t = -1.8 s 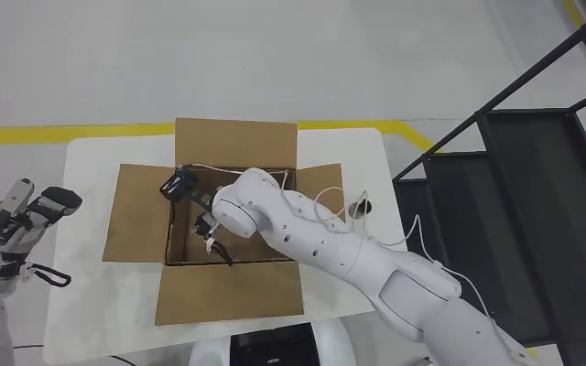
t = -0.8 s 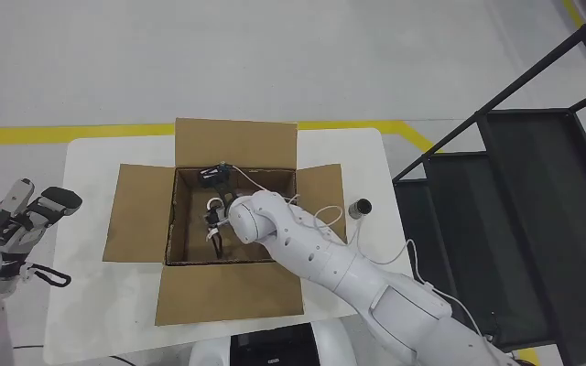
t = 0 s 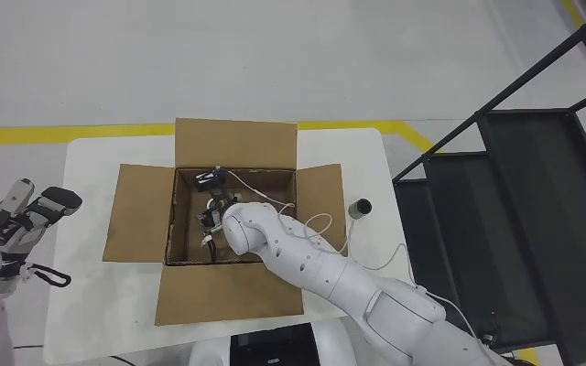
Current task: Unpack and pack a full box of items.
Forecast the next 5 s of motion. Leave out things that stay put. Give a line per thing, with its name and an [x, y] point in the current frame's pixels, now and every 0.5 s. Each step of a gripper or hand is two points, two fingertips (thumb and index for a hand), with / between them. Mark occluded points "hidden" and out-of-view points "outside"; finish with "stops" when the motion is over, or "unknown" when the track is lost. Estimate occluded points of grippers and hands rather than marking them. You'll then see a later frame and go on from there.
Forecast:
silver metal ring: [214, 206] [214, 206] [214, 206] [214, 206] [214, 206] [207, 207] [223, 203] [242, 204] [276, 209] [320, 212] [346, 209]
robot's right gripper: [193, 220]/[240, 200] [193, 212]/[241, 199] [210, 205]/[231, 201] [211, 206]/[230, 202] [220, 205]/[221, 204] [214, 205]/[215, 205] [229, 198]/[230, 198] [244, 204]/[244, 203] [276, 205]/[276, 205] [326, 212]/[326, 212] [327, 213]/[327, 212]

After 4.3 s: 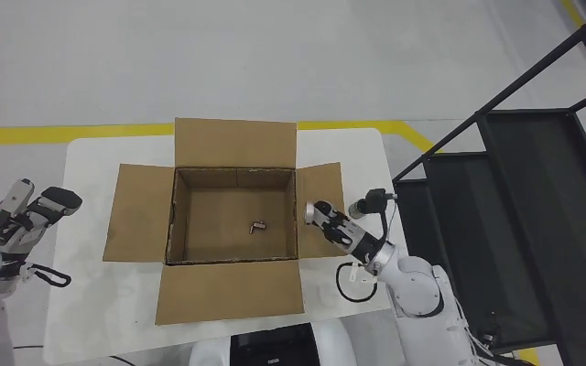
silver metal ring: [309, 213] [336, 210] [362, 207] [381, 206] [376, 217] [377, 225] [376, 232] [375, 240] hidden [374, 244] [374, 244]
robot's right gripper: [308, 209]/[308, 208] [327, 213]/[327, 212] [354, 205]/[354, 205] [380, 204]/[380, 204] [384, 218]/[385, 218] [381, 222]/[381, 222] [369, 227]/[395, 227] [382, 204]/[424, 210] [313, 232]/[351, 192] [238, 250]/[276, 205] [235, 247]/[273, 203]

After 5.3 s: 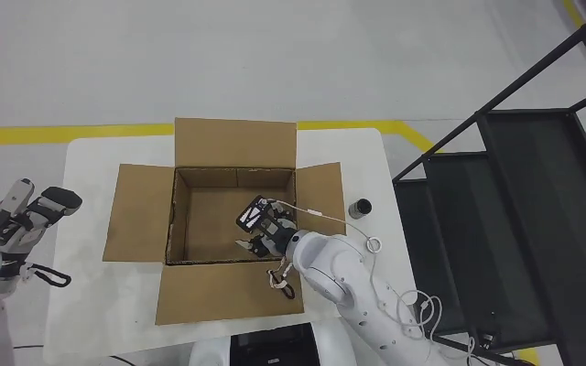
small L-shaped metal fitting: hidden hidden hidden hidden [258, 226] [258, 227] [247, 224] [241, 218] [237, 221] stops
robot's right gripper: [235, 247]/[273, 203] [235, 247]/[273, 203] [237, 248]/[269, 201] [245, 242]/[265, 195] [251, 242]/[264, 201] [256, 232]/[260, 216] [243, 222]/[244, 221] [243, 216]/[244, 215] [240, 220]/[240, 218] stops

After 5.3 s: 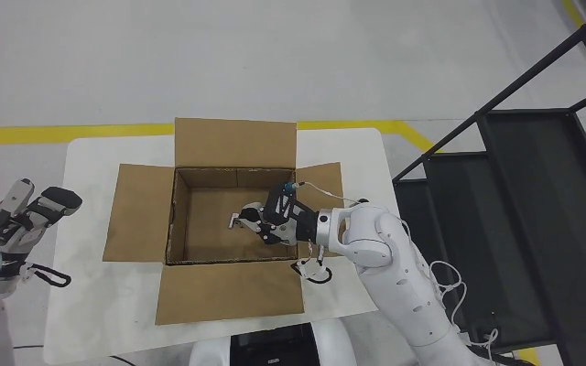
small L-shaped metal fitting: [235, 221] [267, 216] [326, 225] [376, 236] [361, 245] [353, 255] [349, 261] stops
robot's right gripper: [240, 220]/[240, 218] [263, 216]/[263, 215] [350, 216]/[350, 214] [380, 234]/[381, 233] [365, 247]/[365, 246] [354, 256]/[355, 255] [346, 263]/[366, 240] [359, 278]/[374, 230] stops

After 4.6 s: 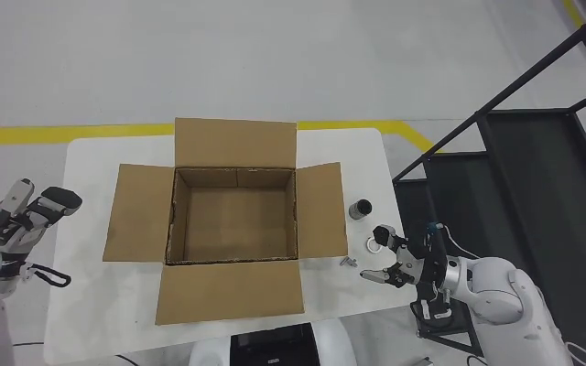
small L-shaped metal fitting: [348, 262] [348, 262] [348, 262] [348, 262] [348, 262] [348, 261] [359, 249] [376, 232] hidden hidden [269, 215]
robot's right gripper: [361, 279]/[375, 230] [361, 279]/[375, 230] [361, 279]/[375, 230] [344, 268]/[369, 229] [340, 285]/[364, 244] [340, 272]/[352, 253] [350, 257]/[351, 256] [378, 220]/[379, 219] [297, 226]/[298, 224] [270, 216]/[271, 214] [255, 252]/[275, 207]

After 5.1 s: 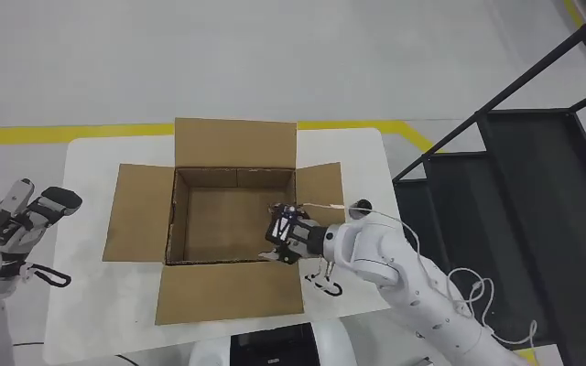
silver metal ring: hidden hidden [374, 244] [374, 244] [374, 244] [379, 236] [385, 225] [379, 216] [321, 215] [264, 218] [255, 221]
robot's right gripper: [259, 261]/[280, 207] [354, 232]/[383, 181] [375, 222]/[412, 200] [372, 231]/[399, 219] [371, 242]/[387, 234] [372, 244]/[385, 237] [376, 238]/[377, 238] [389, 209]/[390, 209] [318, 206]/[319, 205] [265, 209]/[266, 208] [253, 231]/[273, 196]

